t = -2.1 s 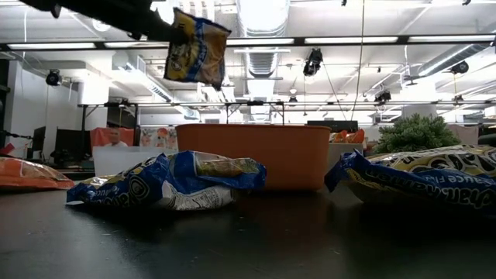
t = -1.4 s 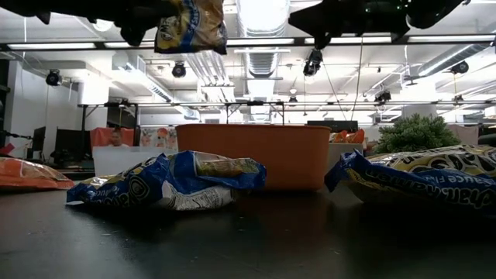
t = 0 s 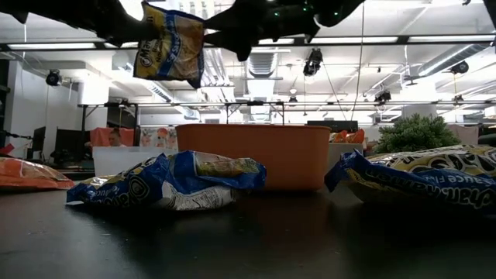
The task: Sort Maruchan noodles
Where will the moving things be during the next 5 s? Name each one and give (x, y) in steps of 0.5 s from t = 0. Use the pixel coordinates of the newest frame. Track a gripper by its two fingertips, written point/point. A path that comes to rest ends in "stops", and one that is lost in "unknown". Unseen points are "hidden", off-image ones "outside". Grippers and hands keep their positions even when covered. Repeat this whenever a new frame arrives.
blue and yellow ramen packet: (170, 45) (164, 45) (165, 44) (170, 42) (170, 42) (176, 55) (168, 89) (162, 114) (160, 136) (159, 152) hidden
left gripper: (160, 34)/(158, 30) (154, 34)/(151, 30) (155, 32)/(153, 29) (161, 30)/(159, 27) (160, 28)/(158, 23) (142, 28)/(144, 22) (123, 19)/(130, 9) (117, 17)/(125, 7) (116, 19)/(123, 8) (119, 23)/(125, 13) (122, 29)/(128, 19)
right gripper: (201, 38)/(201, 23) (203, 46)/(200, 34) (196, 40)/(196, 37) (189, 32)/(192, 33) (187, 31)/(190, 32) (189, 43)/(192, 44) (177, 78)/(180, 79) (170, 102)/(173, 103) (165, 121)/(167, 121) (170, 130)/(166, 124) (181, 117)/(173, 112)

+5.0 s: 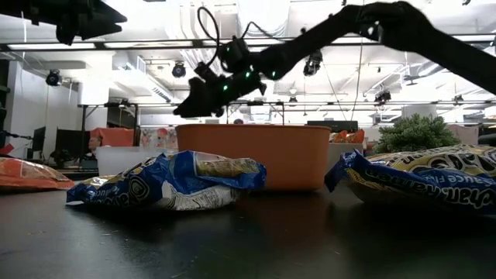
left gripper: (122, 29)/(128, 19) (133, 54)/(141, 44) (146, 89)/(153, 83) (150, 122)/(154, 119) (177, 104)/(181, 101) (204, 110)/(207, 107) (218, 124)/(221, 121) (217, 139)/(220, 137) (214, 153)/(218, 151) (208, 161)/(213, 159) (207, 164)/(212, 162)
right gripper: (181, 117)/(173, 112) (204, 105)/(200, 96) (227, 83)/(228, 71) (254, 79)/(254, 64) (285, 105)/(280, 89) (302, 120)/(297, 109) (298, 112)/(297, 102) (292, 85)/(293, 75) (287, 63)/(290, 54) (288, 65)/(292, 55) (287, 71)/(290, 61)

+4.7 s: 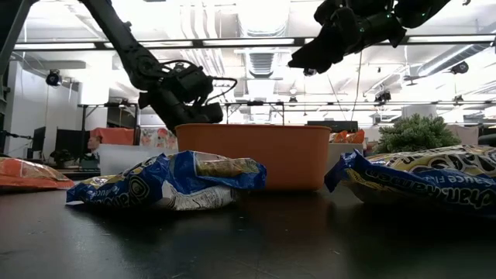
orange plastic bin: (253, 157) (253, 157) (253, 157) (253, 157) (252, 157) (251, 157) (250, 157) (255, 156) (263, 156) (268, 156) (270, 156)
blue and yellow ramen packet: (171, 183) (171, 183) (171, 183) (171, 183) (166, 183) (162, 184) stops
left gripper: (205, 164)/(211, 162) (208, 164)/(213, 162) (217, 156)/(222, 153) (229, 150)/(233, 148) (230, 150)/(234, 148) (230, 150)/(234, 148) (219, 155)/(223, 153) (213, 160)/(218, 157) (212, 166)/(217, 164) (209, 172)/(214, 170) (213, 172)/(217, 170)
right gripper: (288, 66)/(292, 56) (286, 74)/(288, 64) (277, 92)/(275, 80) (277, 115)/(271, 105) (302, 142)/(289, 135) (318, 149)/(302, 143) (320, 153)/(302, 147) (308, 166)/(286, 159) (293, 164)/(270, 153) (281, 146)/(260, 135) (269, 139)/(249, 129)

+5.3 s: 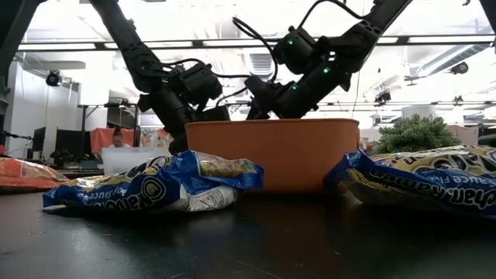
orange ramen packet: hidden hidden hidden (257, 117) (310, 110) (308, 133) hidden hidden hidden hidden hidden
left gripper: (216, 172)/(221, 170) (214, 171)/(218, 168) (204, 155)/(209, 152) (210, 112)/(213, 109) (209, 93)/(212, 90) (212, 100)/(215, 97) (212, 101)/(215, 97) (212, 101)/(215, 98) (212, 99)/(215, 96) (211, 89)/(215, 85) (215, 71)/(220, 66)
right gripper: (261, 140)/(241, 130) (257, 139)/(252, 135) (257, 128)/(252, 124) (264, 105)/(259, 101) (315, 95)/(309, 93) (309, 119)/(304, 117) (313, 135)/(302, 132) (321, 120)/(308, 117) (334, 106)/(322, 95) (416, 106)/(403, 97) outside

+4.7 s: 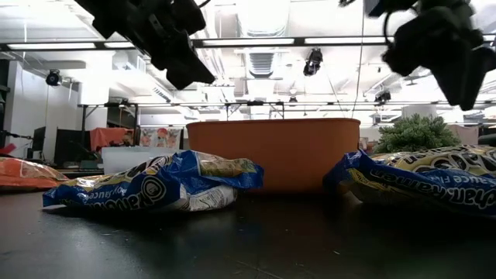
orange plastic bin: (274, 156) (274, 156) (274, 156) (274, 156) (274, 156) (274, 156) (274, 156) (274, 156) (278, 156) (281, 156) (284, 156)
red ramen packet: hidden hidden hidden hidden (460, 157) (440, 130) (414, 97) (392, 68) (385, 60) (377, 57) (368, 62)
left gripper: (211, 84)/(215, 79) (219, 62)/(222, 57) (230, 48)/(233, 43) (235, 48)/(238, 42) (238, 46)/(241, 40) (241, 72)/(244, 67) (243, 104)/(246, 101) (249, 131)/(252, 129) (271, 135)/(274, 133) (287, 133)/(291, 130) (294, 121)/(299, 117)
right gripper: (467, 110)/(452, 105) outside outside outside (492, 142)/(489, 138) (462, 107)/(459, 103) (425, 62)/(422, 59) (393, 25)/(392, 22) (387, 17)/(385, 13) (378, 14)/(377, 10) (367, 19)/(365, 15)

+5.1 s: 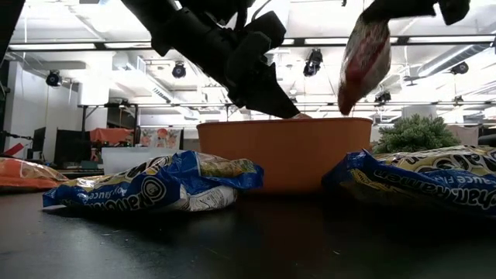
red ramen packet: (365, 63) (345, 82) (332, 97) (328, 112) (334, 114) (342, 113) (345, 114) (344, 117) stops
left gripper: (296, 118)/(301, 114) (296, 118)/(301, 114) (300, 121)/(304, 118) (294, 124)/(298, 121) (294, 128)/(298, 124) (295, 131)/(299, 128) (295, 131)/(298, 128) (291, 128)/(295, 125) (288, 124)/(292, 121) (246, 109)/(251, 105) (221, 99)/(226, 95)
right gripper: (364, 21)/(362, 16) (340, 45)/(337, 40) (327, 62)/(324, 56) (325, 85)/(322, 80) (324, 71)/(319, 65) (323, 51)/(315, 44) (324, 52)/(316, 45) (329, 78)/(322, 73) (333, 104)/(328, 100) (333, 83)/(328, 79) (332, 68)/(328, 64)

